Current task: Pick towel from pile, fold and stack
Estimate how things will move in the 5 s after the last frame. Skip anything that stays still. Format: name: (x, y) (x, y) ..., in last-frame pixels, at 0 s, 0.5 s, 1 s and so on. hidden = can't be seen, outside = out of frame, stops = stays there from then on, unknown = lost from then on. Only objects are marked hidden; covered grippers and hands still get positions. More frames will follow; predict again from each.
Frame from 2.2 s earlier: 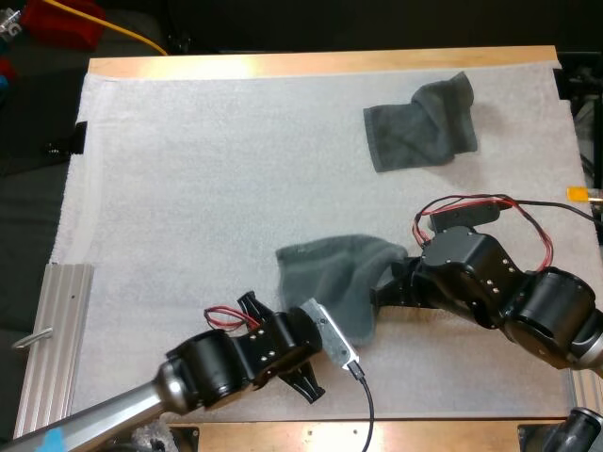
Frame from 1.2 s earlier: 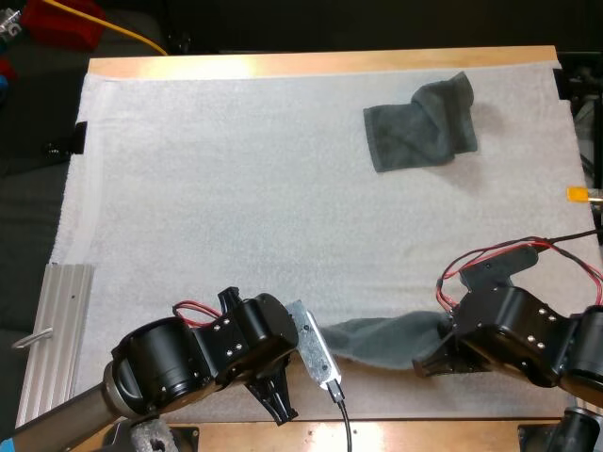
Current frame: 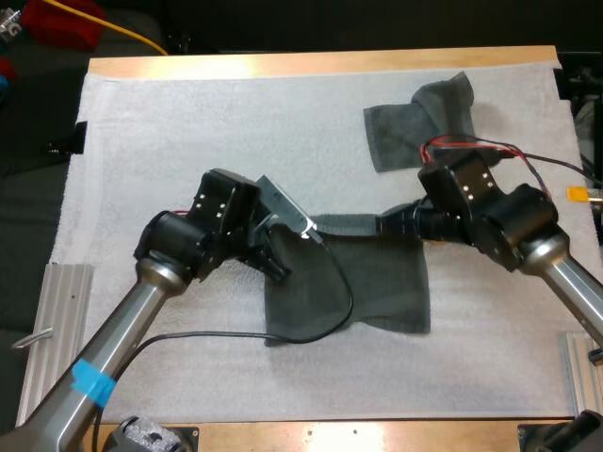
dark gray towel: (345, 275) (343, 255) (341, 252) (338, 248) (334, 243) stops
robot's left gripper: (268, 230) (268, 209) (279, 203) (260, 196) (257, 197) (245, 198) (232, 236) (230, 287) (231, 316) stops
robot's right gripper: (418, 215) (418, 196) (403, 193) (391, 184) (366, 152) (400, 171) (438, 204) (470, 235) (477, 270) (466, 271) (449, 288)

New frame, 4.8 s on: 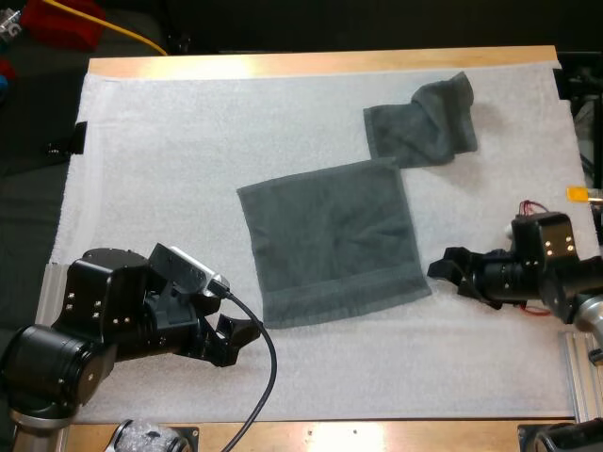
dark gray towel: (334, 243) (334, 243) (334, 243) (334, 243) (337, 246) (342, 252) (345, 255) stops
robot's left gripper: (232, 317) (232, 317) (232, 317) (232, 317) (244, 334) (262, 330) (277, 323) (284, 318) (290, 319) stops
robot's right gripper: (454, 280) (445, 288) (428, 291) (425, 288) (433, 290) (442, 305) stops

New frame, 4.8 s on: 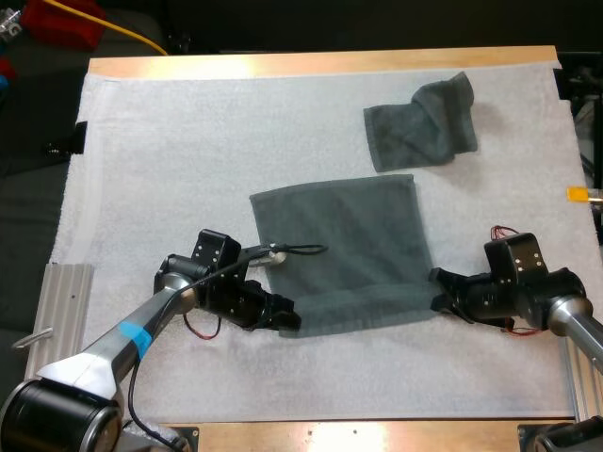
dark gray towel: (346, 256) (348, 261) (351, 270) (349, 269) (347, 265) (344, 253) (345, 247) stops
robot's left gripper: (291, 321) (287, 328) (283, 334) (287, 344) (277, 294) (268, 261) (260, 245) (257, 246) (266, 243) (264, 231) (253, 242)
robot's right gripper: (445, 307) (445, 303) (453, 305) (439, 319) (421, 278) (406, 246) (420, 227) (421, 221) (419, 198) (417, 191) (423, 221)

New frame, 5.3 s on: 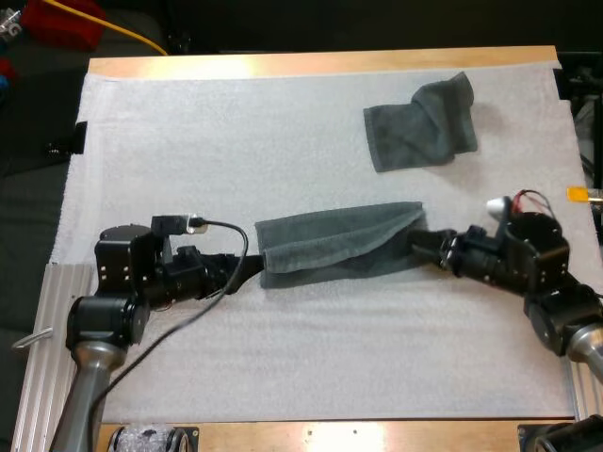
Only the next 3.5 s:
robot's left gripper: (242, 263) (254, 296) stops
robot's right gripper: (419, 243) (407, 261) (409, 261) (394, 262) (377, 270) (365, 264) (360, 263) (347, 208)

